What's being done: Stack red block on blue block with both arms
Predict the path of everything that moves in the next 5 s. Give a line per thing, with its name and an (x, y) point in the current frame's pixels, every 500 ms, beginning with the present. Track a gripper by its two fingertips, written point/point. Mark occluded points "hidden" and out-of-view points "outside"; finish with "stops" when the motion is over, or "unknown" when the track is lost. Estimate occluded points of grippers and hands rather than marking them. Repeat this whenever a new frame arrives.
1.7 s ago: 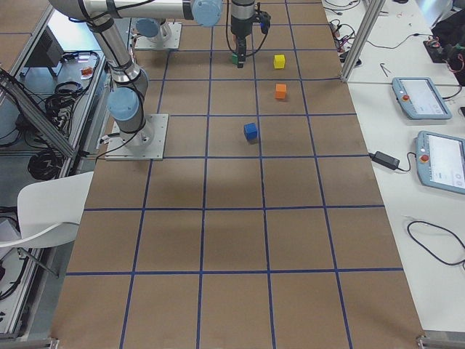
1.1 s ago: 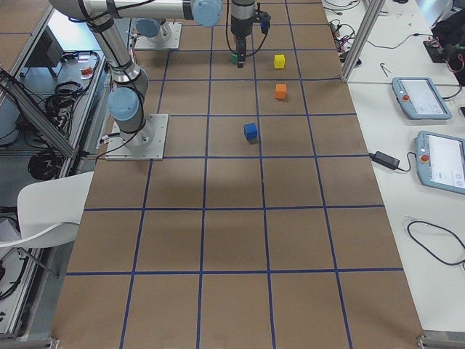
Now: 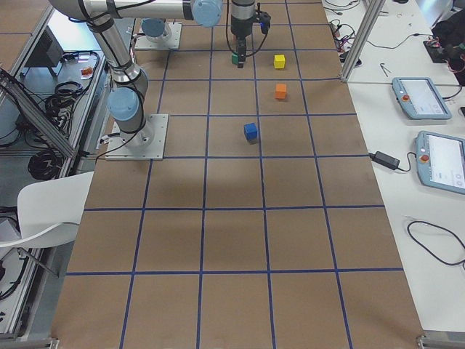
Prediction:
red block: hidden hidden hidden hidden (255, 33) (254, 48) (253, 63) (255, 69) (256, 75) stops
robot's left gripper: (244, 3)/(245, 11) (241, 24)/(243, 33) (237, 34)/(239, 42) (241, 33)/(242, 38) (251, 31)/(252, 36) (256, 45)/(255, 51) (253, 64)/(253, 70) (256, 67)/(255, 76) (266, 31)/(265, 41) outside outside
robot's right gripper: (239, 53)/(240, 68) (239, 53)/(240, 68) (239, 54)/(241, 68) (240, 55)/(241, 69) (239, 55)/(241, 69) (240, 56)/(241, 69) (239, 57)/(240, 71) (239, 58)/(240, 72) (240, 59)/(241, 73) (248, 63)/(248, 77) (254, 59)/(253, 72)

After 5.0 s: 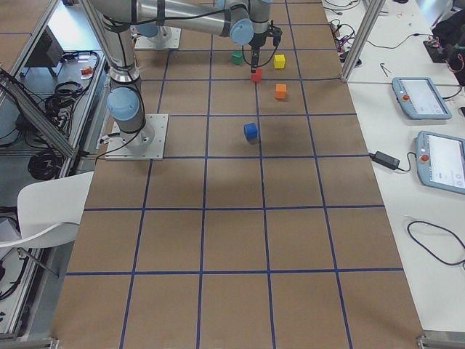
red block: (256, 75) (256, 75) (256, 75) (256, 75) (256, 75) (256, 75) (258, 74) (261, 72) (265, 69) (265, 77) (261, 93)
robot's right gripper: (253, 59)/(253, 72) (257, 57)/(255, 70) (261, 62)/(258, 74) (259, 65)/(256, 77) (258, 67)/(254, 80) (257, 70)/(254, 81) (256, 72)/(255, 80) (261, 67)/(259, 75) (267, 61)/(264, 69) (266, 74)/(264, 83) (260, 103)/(262, 111)

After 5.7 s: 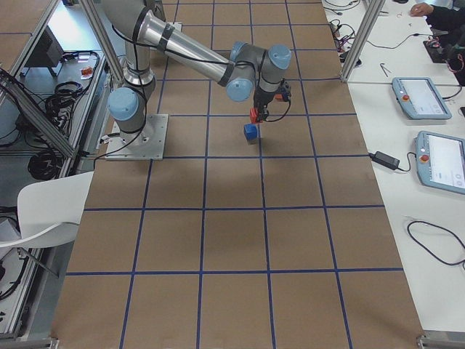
robot's right gripper: (255, 112)/(257, 121) (254, 116)/(257, 125) (253, 119)/(256, 128) (252, 120)/(255, 129) (250, 119)/(254, 130) (250, 111)/(255, 126) (249, 89)/(254, 105) (254, 71)/(257, 87) (253, 56)/(253, 71) (248, 53)/(247, 67) (247, 53)/(246, 67)

